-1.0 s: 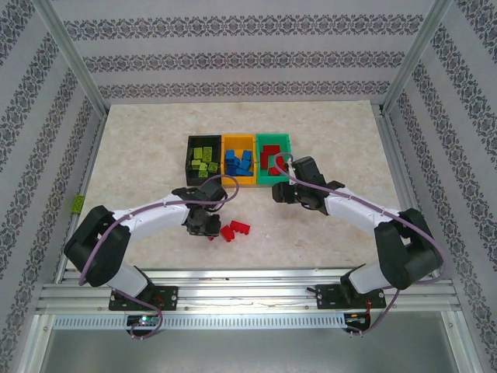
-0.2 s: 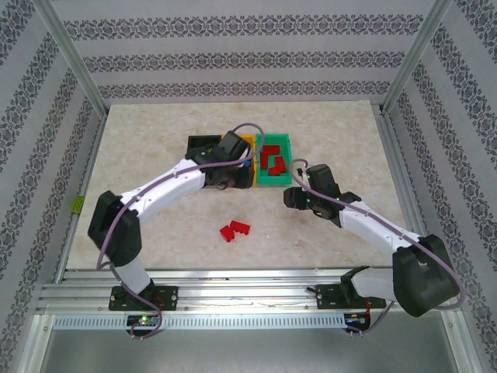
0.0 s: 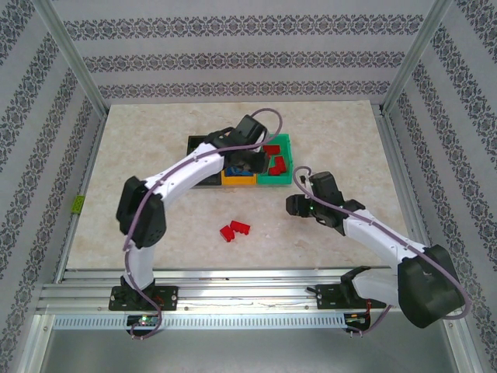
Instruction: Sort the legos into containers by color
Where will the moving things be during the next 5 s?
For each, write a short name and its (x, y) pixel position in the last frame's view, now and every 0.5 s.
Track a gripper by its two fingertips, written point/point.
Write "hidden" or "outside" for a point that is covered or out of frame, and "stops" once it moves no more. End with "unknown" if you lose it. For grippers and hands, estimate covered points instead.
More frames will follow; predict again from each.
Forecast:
long red lego brick: (240, 228) (240, 228) (240, 228) (240, 228) (240, 227) (239, 227) (238, 225) (249, 189) (272, 152) (277, 149) (280, 148)
robot's left gripper: (259, 166)/(263, 167) (269, 156)/(283, 159) (244, 173)/(259, 176) (219, 200)/(234, 200) (200, 213)/(215, 211) (197, 216)/(212, 213) (199, 217)/(213, 214) (205, 217)/(219, 215) (208, 226)/(222, 223) (208, 229)/(223, 227) (209, 237)/(226, 234)
robot's right gripper: (289, 203)/(301, 203) (288, 207)/(300, 207) (269, 221)/(281, 219) (244, 229)/(255, 224) (238, 231)/(249, 224) (237, 235)/(243, 229) (238, 229)/(242, 226) (248, 195)/(252, 193) (268, 162)/(272, 162) (271, 155)/(281, 156) (284, 179)/(295, 180)

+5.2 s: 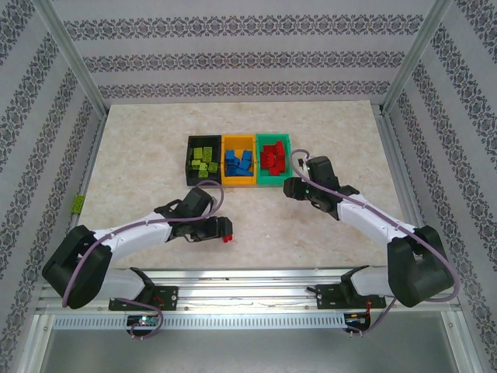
red lego brick: (225, 234) (225, 234) (227, 235) (233, 229) (245, 199) (263, 155) (266, 147) stops
robot's left gripper: (213, 234)/(230, 231) (214, 233)/(233, 232) (224, 233)/(239, 234) (228, 230)/(236, 231) (247, 187)/(254, 186) (265, 148)/(276, 147) (240, 159)/(261, 158) (178, 185)/(205, 182) (132, 195)/(163, 189) (129, 194)/(159, 188) (132, 191)/(159, 186)
robot's right gripper: (287, 185)/(298, 185) (289, 193)/(300, 193) (292, 202)/(305, 202) (293, 202)/(306, 202) (295, 202)/(308, 201) (298, 200)/(310, 200) (299, 200)/(311, 200) (304, 195)/(319, 195) (326, 171)/(354, 178) (340, 172)/(367, 180) (334, 171)/(362, 177)

